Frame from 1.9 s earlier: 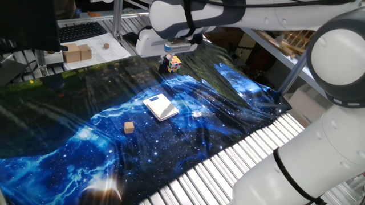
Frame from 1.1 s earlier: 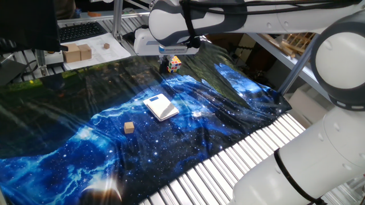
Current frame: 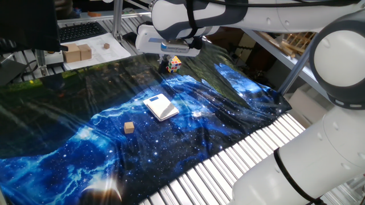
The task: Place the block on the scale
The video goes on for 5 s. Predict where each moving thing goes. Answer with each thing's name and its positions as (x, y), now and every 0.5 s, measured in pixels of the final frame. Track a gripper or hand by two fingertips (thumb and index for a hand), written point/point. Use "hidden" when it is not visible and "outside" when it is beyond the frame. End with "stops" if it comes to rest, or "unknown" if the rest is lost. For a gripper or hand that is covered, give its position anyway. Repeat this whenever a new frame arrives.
robot gripper: (160, 73)/(162, 73) (159, 72)/(161, 73) (159, 72)/(161, 72) (159, 72)/(161, 72) (159, 72)/(161, 72) (157, 72)/(159, 73) (153, 74)/(155, 75) (146, 80)/(149, 81) (142, 88)/(145, 88) stops

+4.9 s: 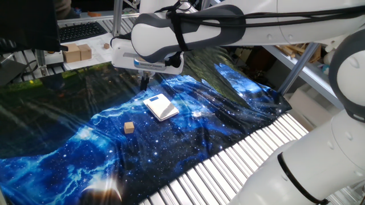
robot gripper: (141, 90)/(144, 91) (141, 90)/(144, 91) (139, 91)/(142, 92) (134, 94)/(137, 95) (130, 99)/(133, 99) (128, 105)/(131, 105) (128, 112)/(131, 112) (128, 118)/(131, 118) (128, 123)/(131, 123) (128, 126)/(131, 126) (128, 128)/(131, 128)

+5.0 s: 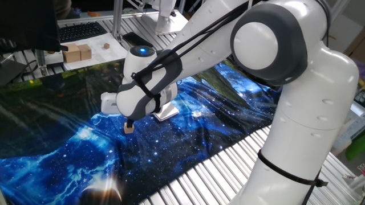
robot gripper: (128, 128)/(131, 128) (125, 127)/(134, 128) (120, 126)/(139, 128) (117, 126)/(142, 128) (117, 126)/(142, 128) (118, 127)/(140, 129) (119, 128)/(139, 129) (120, 129)/(138, 130) (121, 129)/(135, 130) (123, 129)/(134, 130) (124, 127)/(135, 127)

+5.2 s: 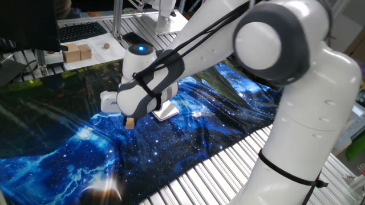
small wooden block: (130, 123) (132, 118) (135, 113) (135, 113) (135, 113) (137, 112) (143, 106) (149, 100) (153, 98) (156, 97) (159, 96)
robot gripper: (124, 125)/(136, 125) (127, 121)/(138, 120) (129, 115)/(140, 114) (129, 115)/(140, 115) (129, 114)/(140, 115) (131, 113)/(142, 114) (137, 108)/(148, 107) (144, 102)/(154, 101) (148, 100)/(158, 99) (151, 99)/(161, 97) (154, 99)/(163, 96)

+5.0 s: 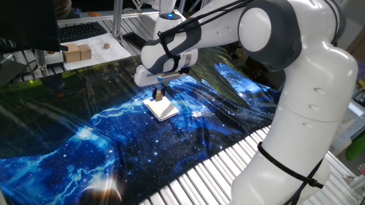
small wooden block: (159, 96) (161, 96) (162, 98) (162, 99) (162, 101) (162, 102) (161, 103) stops
robot gripper: (154, 99)/(163, 96) (157, 99)/(165, 96) (158, 101)/(166, 98) (158, 103)/(166, 99) (158, 105)/(166, 101) (158, 105)/(166, 102) (156, 106)/(168, 102) (152, 107)/(171, 101) (151, 106)/(171, 101) (150, 105)/(170, 100) (149, 103)/(169, 98)

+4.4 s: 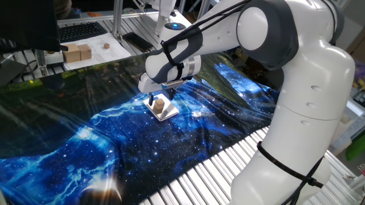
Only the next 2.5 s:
robot gripper: (150, 105)/(171, 101) (149, 103)/(169, 99) (149, 101)/(168, 96) (150, 99)/(165, 96) (156, 98)/(160, 97) (157, 97)/(159, 97)
human hand: outside outside outside (66, 3)/(70, 8) (67, 8)/(71, 15) (72, 14)/(72, 20)

